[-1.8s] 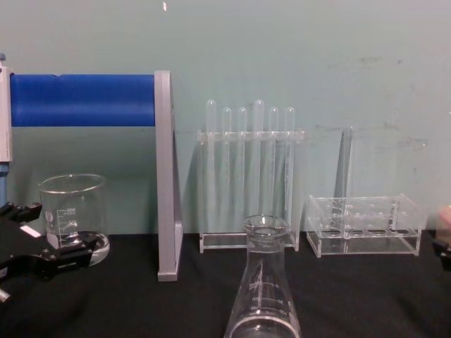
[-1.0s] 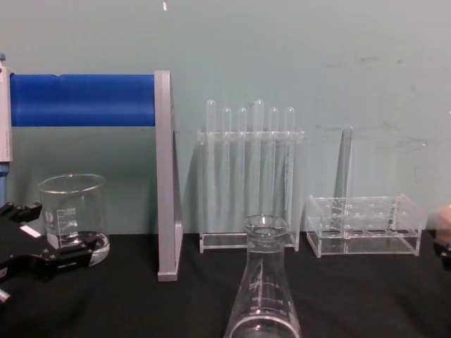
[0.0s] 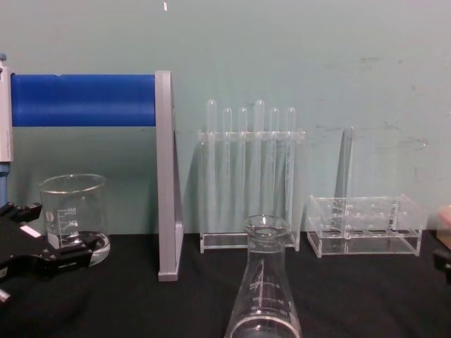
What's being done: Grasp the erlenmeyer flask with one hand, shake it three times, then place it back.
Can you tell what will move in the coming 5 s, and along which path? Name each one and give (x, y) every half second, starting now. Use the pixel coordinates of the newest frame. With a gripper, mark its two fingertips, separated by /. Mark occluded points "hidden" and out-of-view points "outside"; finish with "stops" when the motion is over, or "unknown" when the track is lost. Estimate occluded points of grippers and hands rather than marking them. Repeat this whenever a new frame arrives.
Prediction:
glass erlenmeyer flask: (264, 301) (264, 301) (264, 301) (264, 301) (264, 301) (264, 301) (264, 301) (266, 299) (279, 257) (292, 212) (288, 209)
robot's right gripper: (439, 255)/outside (392, 280)/(441, 250) (315, 269)/(363, 239) (266, 267)/(314, 235) (238, 261)/(286, 231) (225, 256)/(274, 227) (228, 254)/(273, 228) (238, 248)/(263, 233) (251, 202)/(274, 191) (273, 151)/(296, 142) (275, 150)/(298, 142)

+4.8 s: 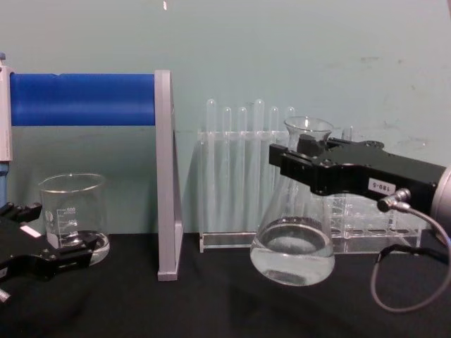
glass erlenmeyer flask: (297, 206) (274, 215) (251, 225) (221, 237) (209, 243) (286, 217) (347, 197) (327, 202) (244, 226) (203, 246) (253, 222)
robot's right gripper: (275, 149)/(298, 141) (273, 150)/(297, 143) (249, 161)/(272, 152) (159, 179)/(188, 167) (182, 173)/(208, 163) (276, 151)/(300, 143) (336, 143)/(360, 136) (312, 145)/(336, 138) (221, 157)/(246, 149) (162, 185)/(190, 173) (228, 159)/(252, 150)

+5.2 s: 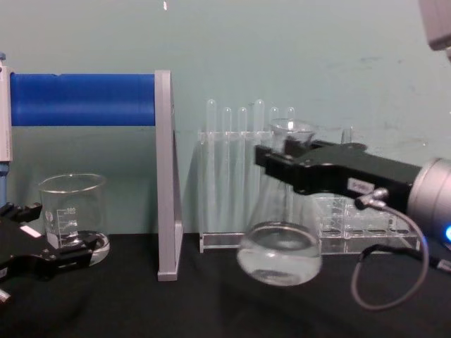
glass erlenmeyer flask: (283, 207) (340, 191) (325, 192) (284, 209) (237, 231) (246, 225) (297, 203) (343, 191) (355, 192) (310, 201) (294, 211)
robot's right gripper: (263, 149)/(286, 142) (320, 138)/(343, 132) (314, 138)/(338, 131) (243, 151)/(267, 143) (195, 171)/(221, 161) (210, 164)/(235, 155) (274, 147)/(298, 140) (330, 137)/(354, 130) (335, 140)/(359, 133) (289, 145)/(313, 138) (260, 155)/(284, 147)

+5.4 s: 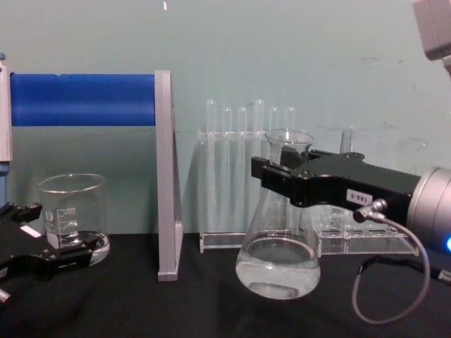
glass erlenmeyer flask: (281, 219) (278, 247) (275, 273) (273, 287) (272, 294) (272, 299) stops
robot's right gripper: (257, 162)/(281, 154) (254, 188)/(277, 179) (248, 218)/(271, 208) (247, 235)/(270, 224) (245, 244)/(268, 234) (245, 246)/(268, 235) (234, 251)/(277, 231) (231, 253)/(282, 229) (256, 272)/(306, 241) (329, 293)/(375, 258) (375, 220)/(431, 198)

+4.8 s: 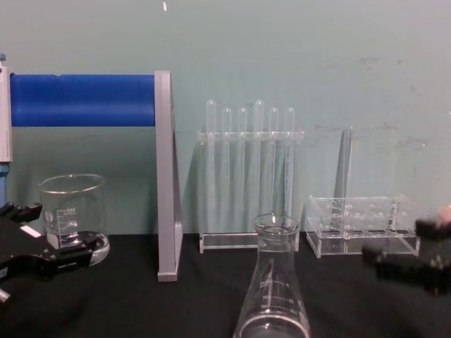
robot's right gripper: (366, 252)/(418, 226) (365, 214)/(422, 192) (359, 221)/(415, 196) stops

